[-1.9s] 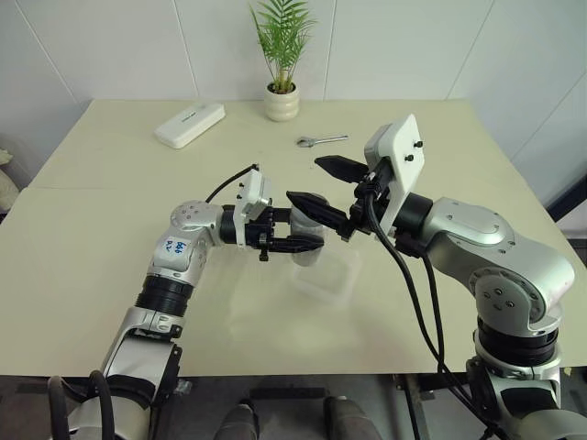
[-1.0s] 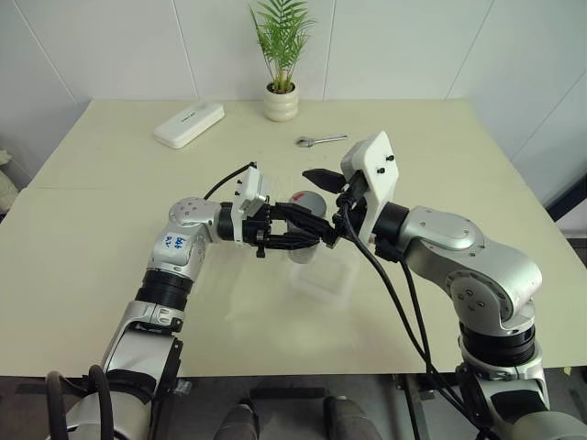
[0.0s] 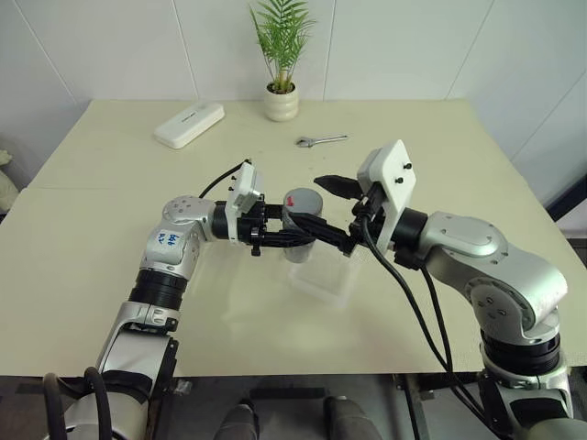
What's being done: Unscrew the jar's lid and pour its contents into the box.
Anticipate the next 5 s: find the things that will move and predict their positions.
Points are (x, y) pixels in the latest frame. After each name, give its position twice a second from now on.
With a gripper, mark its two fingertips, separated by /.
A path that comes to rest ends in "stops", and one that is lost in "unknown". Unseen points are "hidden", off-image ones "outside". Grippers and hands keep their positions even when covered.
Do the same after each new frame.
silver jar with red stripe: (300, 228) (297, 225) (296, 226) (295, 229) (295, 231) (296, 231) (296, 230) (296, 230) (296, 229) (297, 234) (297, 245)
round gray lid with red mark: (303, 203) (299, 200) (297, 201) (296, 203) (297, 205) (298, 205) (298, 204) (298, 204) (298, 204) (309, 193) (335, 168)
left gripper: (316, 237)/(311, 212) (313, 236)/(308, 210) (311, 236)/(307, 211) (310, 238)/(306, 212) (311, 240)/(306, 213) (311, 240)/(306, 214) (311, 240)/(306, 214) (311, 240)/(306, 213) (311, 239)/(306, 213) (311, 243)/(307, 217) (312, 254)/(308, 228)
right gripper: (288, 214)/(313, 181) (298, 219)/(323, 186) (302, 217)/(328, 184) (300, 218)/(324, 182) (278, 212)/(303, 177) (269, 214)/(294, 181) (277, 215)/(301, 183) (282, 219)/(305, 187) (283, 218)/(304, 188) (293, 207)/(312, 180) (318, 182)/(336, 156)

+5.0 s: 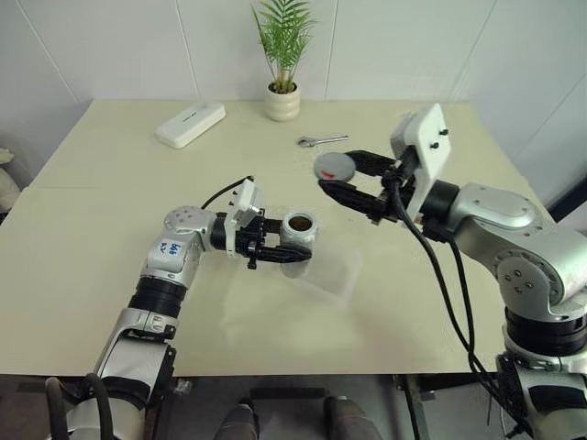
silver jar with red stripe: (297, 245) (266, 207) (267, 198) (273, 188) (293, 185) (319, 197) (339, 192) (340, 180) (332, 170) (281, 180) (276, 215)
round gray lid with red mark: (335, 168) (419, 224) (421, 250) (423, 266) (425, 268) (427, 268) (427, 268) (428, 268) (428, 269) (424, 267) (423, 266)
left gripper: (312, 254)/(308, 228) (282, 215)/(276, 192) (284, 206)/(277, 184) (290, 197)/(282, 174) (308, 197)/(304, 173) (331, 206)/(335, 187) (359, 195)/(354, 202) (360, 178)/(355, 188) (349, 159)/(348, 174) (297, 181)/(280, 170) (294, 218)/(280, 203)
right gripper: (318, 182)/(336, 156) (400, 230)/(422, 218) (403, 255)/(426, 243) (406, 265)/(433, 252) (406, 250)/(444, 229) (403, 272)/(435, 241) (402, 270)/(433, 237) (395, 266)/(425, 233) (389, 261)/(418, 228) (388, 260)/(412, 225) (376, 269)/(394, 233)

